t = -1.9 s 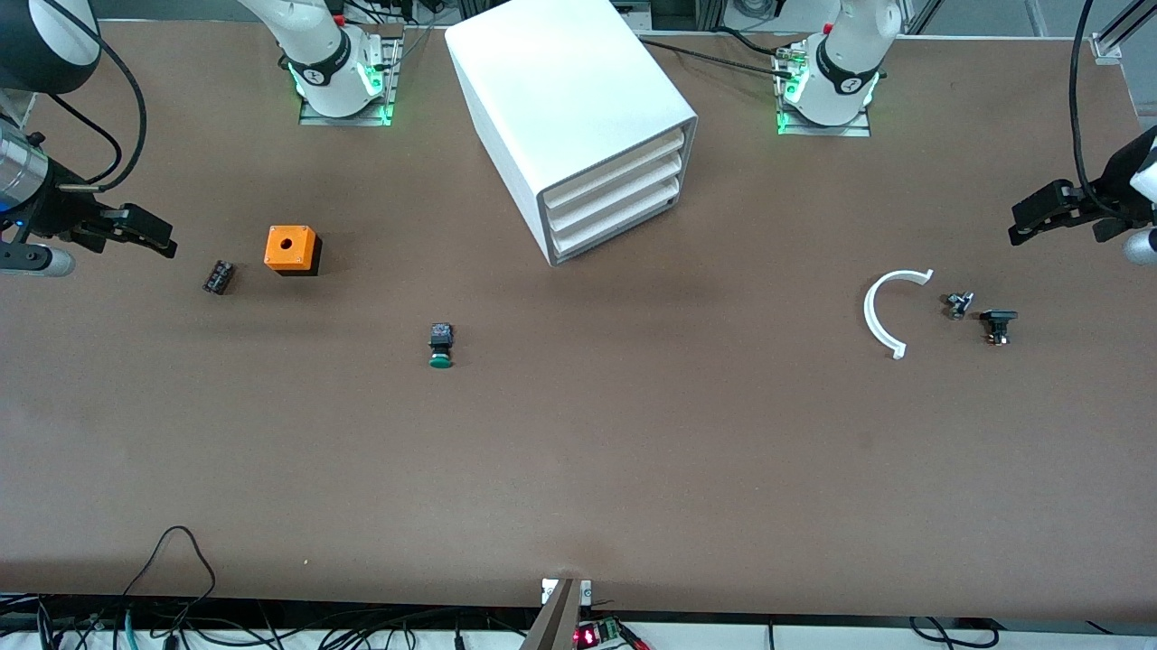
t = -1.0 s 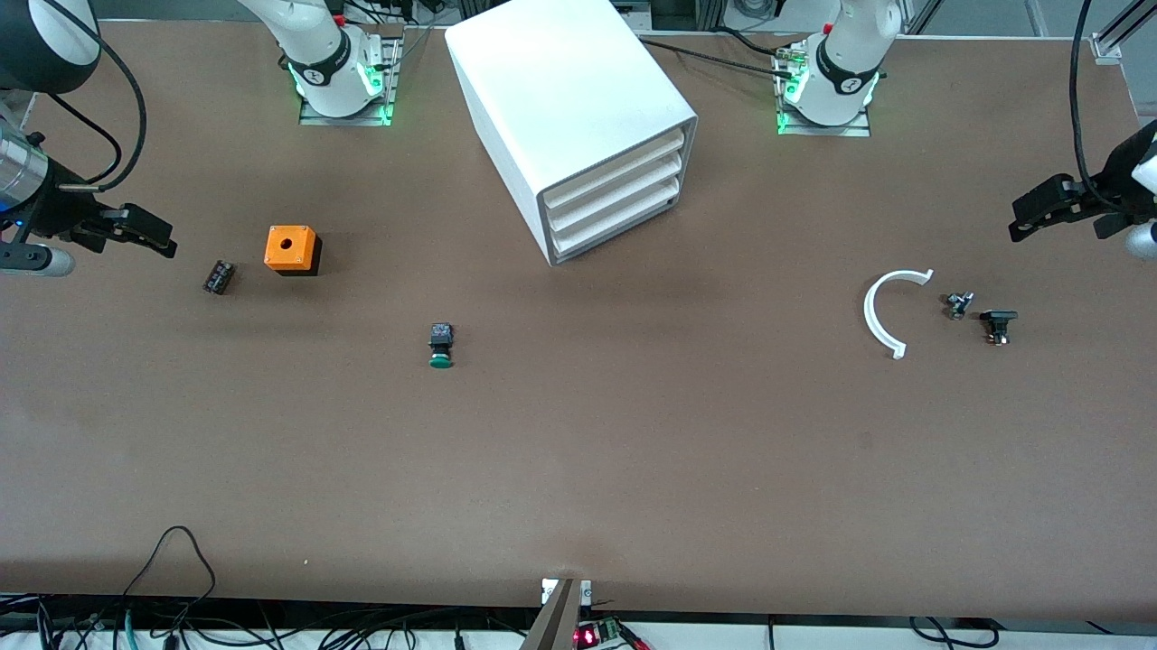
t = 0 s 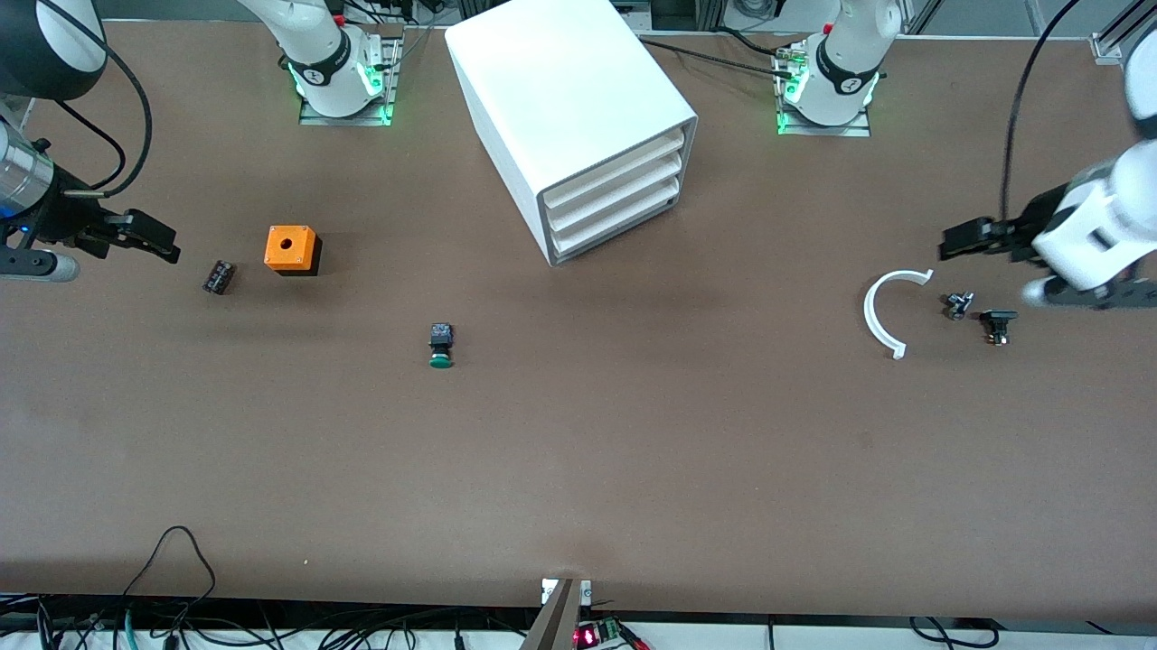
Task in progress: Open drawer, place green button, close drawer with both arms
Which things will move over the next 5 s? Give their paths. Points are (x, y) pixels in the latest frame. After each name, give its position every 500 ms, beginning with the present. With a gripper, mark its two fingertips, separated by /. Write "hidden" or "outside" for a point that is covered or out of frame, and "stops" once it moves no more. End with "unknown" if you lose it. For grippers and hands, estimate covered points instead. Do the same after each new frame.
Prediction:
white drawer: (580, 179) (580, 179) (580, 179) (580, 179) (580, 179) (580, 179) (582, 180) (630, 235) (643, 250) (647, 255) (649, 258)
robot's left gripper: (942, 252)/(1008, 254) (826, 251)/(864, 261) (747, 218)/(768, 227) (682, 205)/(703, 220) (645, 201)/(665, 219) (632, 196)/(644, 206) (634, 199)/(639, 202) (687, 265)/(691, 267) (721, 297)/(733, 304) (783, 309)/(808, 327) (938, 277)/(992, 313)
robot's right gripper: (109, 253)/(174, 257) (175, 284)/(239, 282) (304, 311)/(362, 307) (375, 319)/(427, 309) (393, 325)/(442, 317) (399, 329)/(447, 326) (404, 335)/(451, 333) (408, 337)/(454, 336) (426, 336)/(456, 335) (433, 343)/(454, 342) (430, 358)/(452, 356)

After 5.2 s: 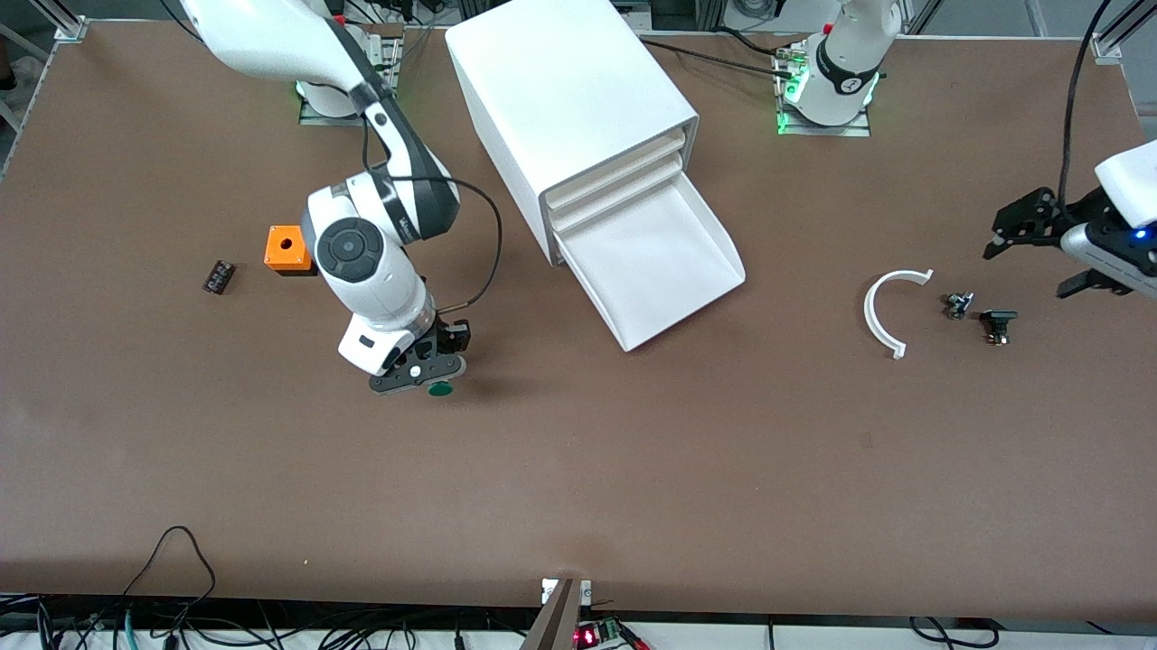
green push button: (439, 374) (518, 347) (614, 286) (639, 250) (639, 252) (641, 259) stops
robot's left gripper: (985, 257)/(1051, 293) (1016, 252)/(1098, 276) (1011, 252)/(1091, 269) (1008, 253)/(1088, 270) (1008, 255)/(1088, 272) (1005, 261)/(1084, 278) (984, 280)/(1060, 295) (863, 333)/(924, 336) (743, 346)/(791, 339) (690, 345)/(733, 333) (681, 327)/(724, 316)
robot's right gripper: (426, 363)/(450, 358) (501, 346)/(519, 327) (592, 302)/(595, 278) (625, 263)/(618, 242) (626, 272)/(618, 253) (631, 275)/(621, 252) (641, 285)/(635, 240) (564, 316)/(593, 265) (390, 344)/(453, 320) (287, 322)/(351, 329) (149, 296)/(213, 317)

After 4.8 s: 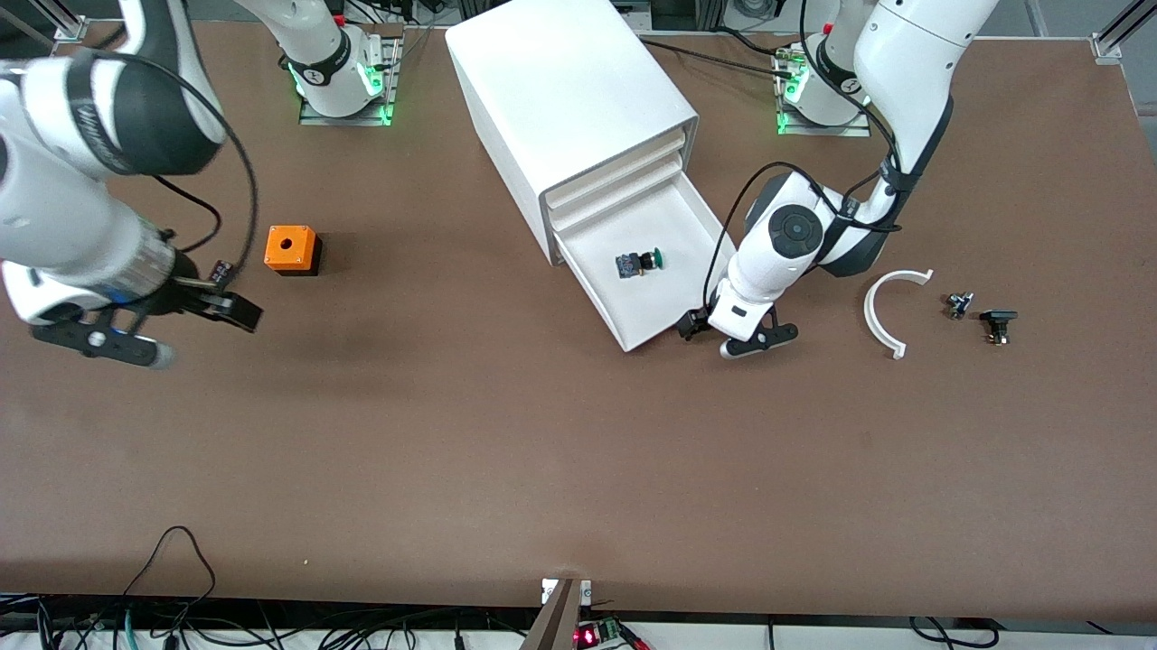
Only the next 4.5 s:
white drawer: (649, 258) (622, 226) (594, 195) (587, 186) (581, 179) stops
robot's left gripper: (686, 336)/(729, 324) (656, 301)/(700, 294) (625, 264)/(670, 263) (611, 242)/(655, 244) (619, 253)/(665, 253) (722, 332)/(768, 319) (827, 287)/(891, 278) (956, 247)/(1034, 247) (974, 237)/(1053, 242) (970, 234)/(1048, 240)
robot's right gripper: (188, 308)/(252, 326) (125, 277)/(193, 296) (113, 255)/(181, 265) (109, 245)/(177, 251) (112, 245)/(176, 251) (108, 247)/(173, 253) (100, 247)/(164, 255) (92, 248)/(157, 255) stops

